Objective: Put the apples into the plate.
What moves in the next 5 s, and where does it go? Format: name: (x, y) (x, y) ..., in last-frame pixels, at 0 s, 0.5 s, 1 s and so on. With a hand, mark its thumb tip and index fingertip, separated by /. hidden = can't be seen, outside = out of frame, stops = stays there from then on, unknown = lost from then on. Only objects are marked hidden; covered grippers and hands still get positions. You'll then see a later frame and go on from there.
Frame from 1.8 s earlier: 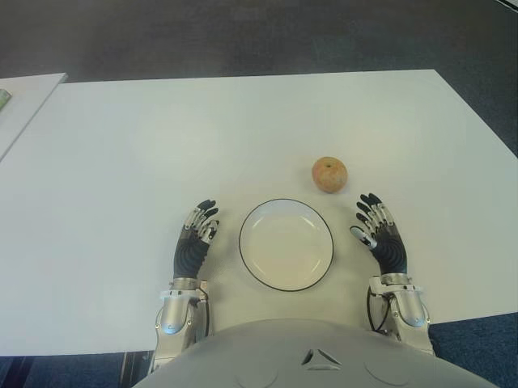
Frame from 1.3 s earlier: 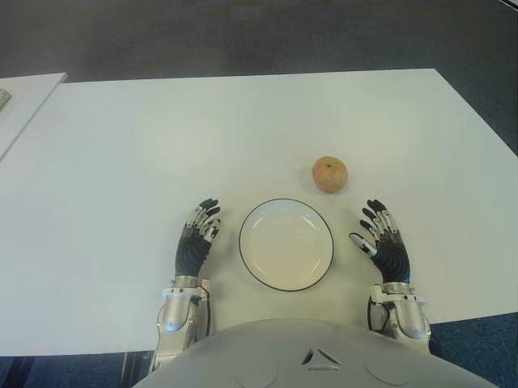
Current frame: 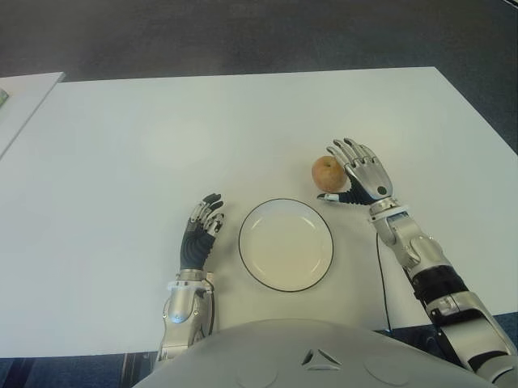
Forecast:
red-yellow apple: (329, 175) (327, 172) (325, 167) (325, 165) (325, 166) (326, 164) (325, 158) (320, 152) (305, 177) (294, 216) (291, 235)
right robot hand: (317, 197)/(327, 148) (312, 190)/(320, 144) (308, 184)/(316, 139) (308, 182)/(317, 138) (310, 185)/(318, 145) (310, 183)/(319, 144) (308, 179)/(317, 138) (303, 176)/(311, 130) (291, 207)/(291, 153) (287, 249)/(273, 194) (288, 269)/(267, 215)

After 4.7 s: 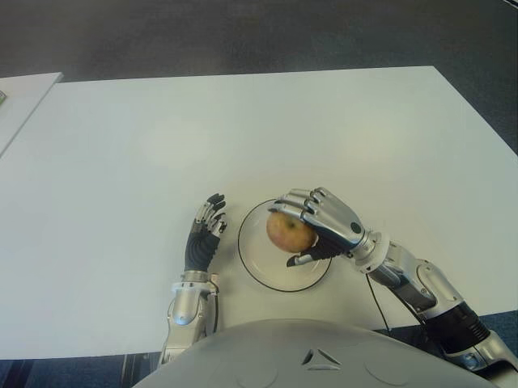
red-yellow apple: (291, 230) (290, 238) (289, 242) (289, 245) (289, 255) (284, 261) (279, 266) stops
left robot hand: (225, 214)/(218, 194) (226, 214)/(219, 195) (226, 214)/(220, 194) (227, 216)/(220, 195) (229, 227)/(217, 194) (229, 227)/(217, 194) (230, 227)/(218, 194) (229, 227)/(220, 195) (227, 227)/(220, 196) stops
right robot hand: (287, 264)/(269, 209) (288, 272)/(266, 219) (288, 276)/(264, 223) (289, 280)/(264, 226) (287, 285)/(266, 230) (286, 282)/(263, 220) (284, 277)/(260, 208) (301, 229)/(294, 163) (334, 202)/(333, 168) (347, 204)/(347, 185) (344, 207)/(345, 188)

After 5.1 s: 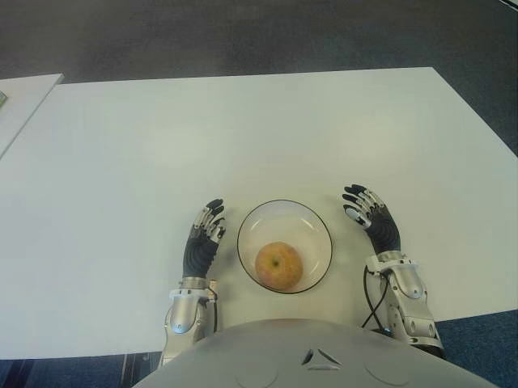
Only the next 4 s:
right robot hand: (344, 207)/(345, 188) (342, 210)/(345, 189) (339, 214)/(346, 187) (335, 219)/(346, 187) stops

